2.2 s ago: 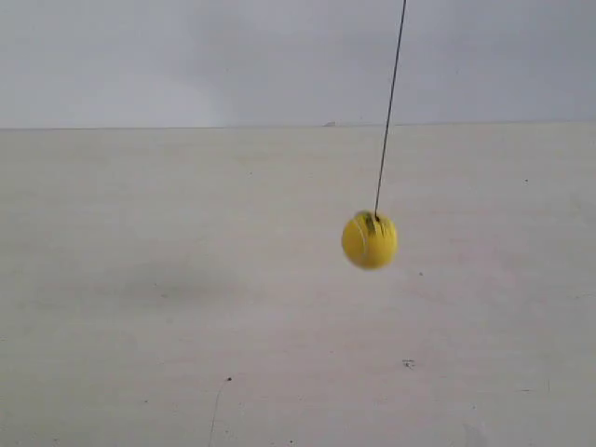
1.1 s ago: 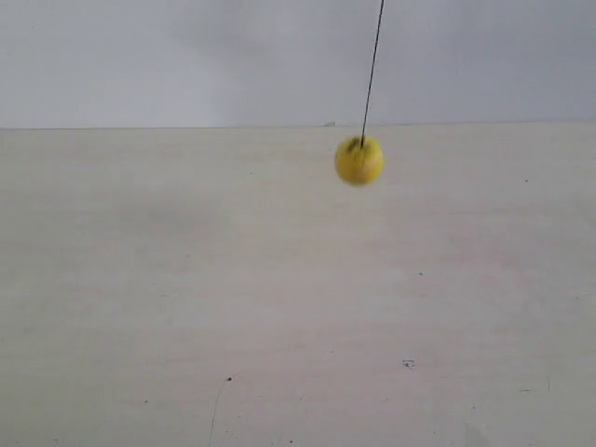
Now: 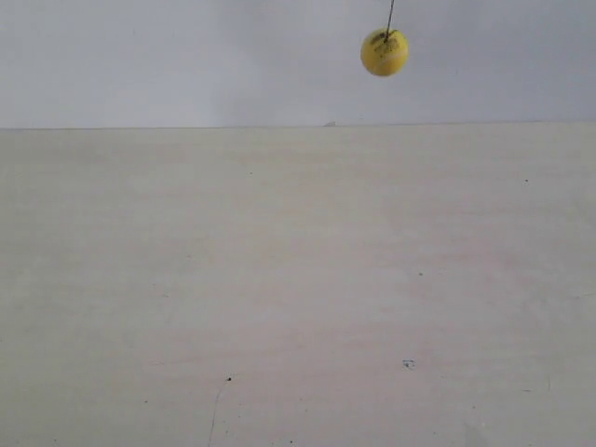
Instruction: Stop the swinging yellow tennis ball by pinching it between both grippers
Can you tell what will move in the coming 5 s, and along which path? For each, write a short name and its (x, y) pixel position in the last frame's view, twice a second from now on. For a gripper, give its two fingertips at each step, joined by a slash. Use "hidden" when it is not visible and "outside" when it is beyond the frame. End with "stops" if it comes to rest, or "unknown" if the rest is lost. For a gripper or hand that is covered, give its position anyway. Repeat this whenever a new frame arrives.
yellow tennis ball: (385, 52) (359, 283) (369, 157) (378, 103) (378, 262) (378, 162) (402, 262) (384, 193) (354, 112) (351, 246) (379, 243)
robot's left gripper: outside outside outside (194, 76)/(195, 78) (220, 112)/(222, 114) (236, 107)/(237, 110) (244, 122)/(245, 125) (269, 154)/(270, 157) (299, 175)/(300, 178) (310, 185)/(311, 188) (341, 205)/(341, 208)
robot's right gripper: outside outside (590, 212)/(590, 212) (539, 274)/(539, 274) (590, 181)/(590, 181) (565, 145)/(565, 145) (552, 226)/(552, 226) (508, 210)/(508, 210) (441, 212)/(441, 212) (417, 221)/(417, 221) (395, 228)/(395, 228)

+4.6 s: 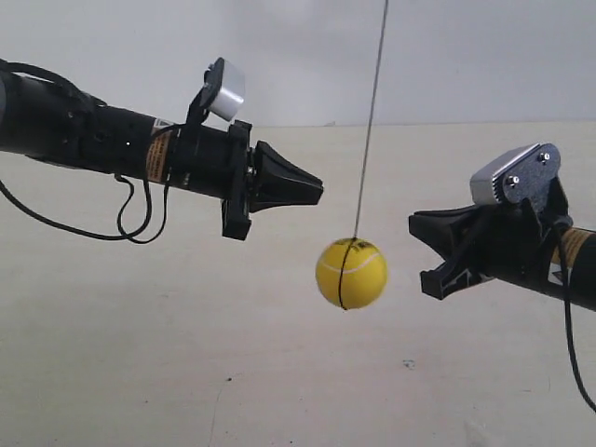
yellow tennis ball: (351, 274) (386, 236) (377, 230) (367, 223) (367, 225) (368, 224) (374, 187) (376, 186) (371, 199) (375, 180) (375, 211)
robot's left gripper: (322, 191)/(322, 194) (341, 205)/(341, 208) (340, 206)/(341, 209) (340, 206)/(341, 209) (340, 206)/(341, 209) (340, 207)/(341, 210) (340, 209)/(340, 212) stops
robot's right gripper: (410, 225)/(410, 225) (395, 227)/(395, 227) (390, 231)/(390, 231) (390, 232)/(390, 232) (389, 236)/(389, 236) (393, 233)/(393, 233) (409, 227)/(409, 227) (400, 203)/(400, 203) (385, 195)/(385, 195) (456, 188)/(456, 188) (436, 230)/(436, 230)

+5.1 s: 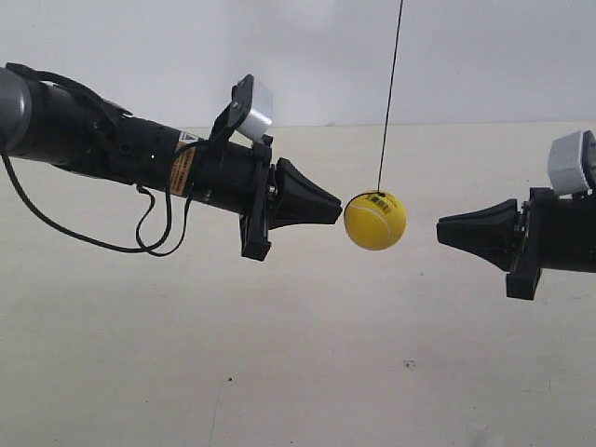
yellow tennis ball: (374, 220) (379, 194) (377, 187) (375, 205) (368, 196) (364, 195) (367, 205) (372, 214) (376, 220) (380, 225) (382, 219)
robot's left gripper: (339, 211)/(340, 214) (341, 217)/(342, 220) (334, 215)/(335, 218) (333, 207)/(334, 210) (343, 191)/(344, 194) (337, 171)/(338, 174) (337, 179)/(338, 182) (344, 187)/(345, 190) (355, 200)/(356, 203) stops
robot's right gripper: (435, 230)/(435, 230) (387, 216)/(387, 216) (400, 226)/(400, 226) (422, 206)/(422, 206) (416, 207)/(416, 207) (398, 195)/(398, 195) stops

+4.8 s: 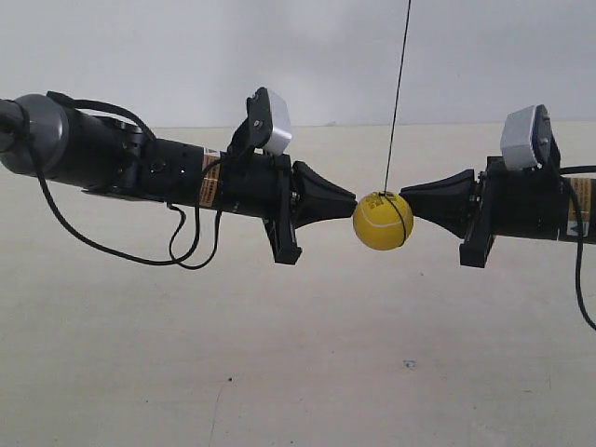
yellow tennis ball: (383, 221) (380, 218) (377, 213) (377, 207) (382, 210) (376, 211) (381, 211) (382, 208) (373, 194) (386, 200) (376, 194)
robot's left gripper: (355, 203)/(356, 206) (355, 204)/(356, 207) (345, 207)/(345, 210) (320, 197)/(321, 200) (317, 159)/(318, 162) outside outside stops
robot's right gripper: (398, 199)/(398, 199) (398, 199)/(398, 199) (399, 202)/(399, 202) (444, 198)/(444, 198) (420, 182)/(420, 182) (440, 43)/(440, 43) outside stops

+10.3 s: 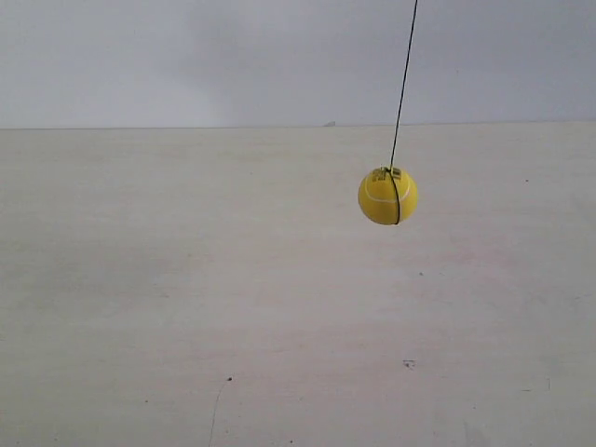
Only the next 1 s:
yellow tennis ball: (387, 196) (388, 210) (384, 198)

